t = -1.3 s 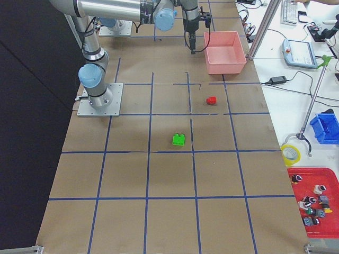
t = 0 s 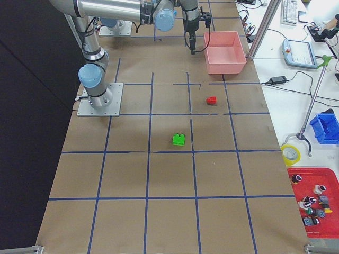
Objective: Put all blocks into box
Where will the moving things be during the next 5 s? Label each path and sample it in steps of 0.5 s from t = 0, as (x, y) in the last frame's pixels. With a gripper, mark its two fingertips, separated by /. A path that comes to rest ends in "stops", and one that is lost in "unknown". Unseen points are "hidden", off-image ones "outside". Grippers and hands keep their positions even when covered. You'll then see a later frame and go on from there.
robot's left gripper: outside outside outside outside outside outside (177, 0)/(170, 4) (177, 8)/(170, 12) (174, 12)/(167, 16) stops
robot's right gripper: (193, 44)/(194, 54) (194, 48)/(195, 58) (195, 61)/(198, 72) (197, 73)/(200, 85) (199, 91)/(203, 104) (201, 107)/(206, 121) (201, 120)/(205, 134) (194, 125)/(195, 139) (186, 129)/(186, 143) (182, 132)/(181, 146) (181, 133)/(180, 147)

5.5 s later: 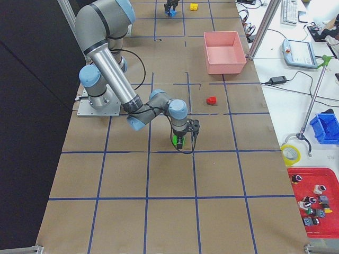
green block: (179, 140) (179, 140) (182, 136) (186, 133) (194, 122) (209, 95) (225, 68) (219, 45) (218, 37) (220, 36) (218, 48)
blue block: (171, 12) (174, 6) hidden hidden hidden hidden hidden (216, 51) stops
robot's left gripper: (174, 14)/(170, 16) (177, 9)/(173, 12) outside outside (222, 5)/(222, 8) (224, 26)/(225, 30) (222, 34)/(224, 39) (224, 23)/(227, 30) (222, 1)/(225, 7) outside outside
robot's right gripper: (181, 134)/(180, 148) (180, 135)/(179, 147) (178, 137)/(178, 146) (179, 134)/(178, 143) (195, 124)/(196, 133) (214, 100)/(218, 108) (224, 66)/(227, 73) (219, 44)/(221, 51) (215, 34)/(215, 42) (221, 33)/(221, 41) (220, 34)/(221, 44)

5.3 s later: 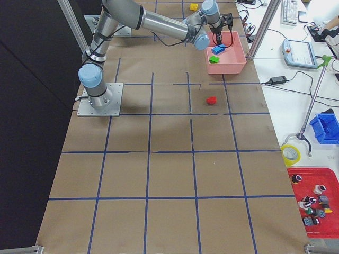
red block: (211, 101) (211, 101) (211, 101) (211, 101) (211, 101) (211, 100) (212, 96) (213, 88) (215, 80) (215, 68) (215, 56)
yellow block: (194, 7) (194, 7) (194, 7) (194, 6) (195, 5) hidden hidden hidden (224, 33) (225, 37) (227, 43)
robot's left gripper: outside outside/(193, 4) (195, 5)/(193, 10) (195, 7)/(193, 11) (196, 6)/(194, 9) outside outside (221, 11)/(224, 14) (224, 31)/(228, 34) (225, 28)/(230, 34) (224, 9)/(227, 16)
robot's right gripper: (220, 32)/(221, 44) (219, 37)/(222, 48) (220, 59)/(225, 69) (220, 81)/(224, 91) (215, 91)/(219, 102) (209, 96)/(211, 105) (210, 98)/(211, 102) (213, 92)/(214, 96) (213, 81)/(214, 85) (210, 68)/(212, 73) (210, 57)/(211, 62)

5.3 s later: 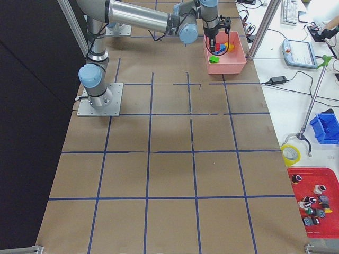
red block: (215, 47) (221, 37) (223, 39) (224, 48) (225, 56) (225, 59) stops
robot's left gripper: outside/(217, 3) outside outside stops
robot's right gripper: (213, 48)/(213, 52) (218, 35)/(218, 40) (225, 33)/(225, 38) (227, 28)/(228, 40) (227, 28)/(227, 40) (226, 25)/(227, 37) (215, 25)/(218, 35) (197, 28)/(200, 37) (184, 32)/(186, 41) (179, 35)/(180, 45) (178, 35)/(179, 44)

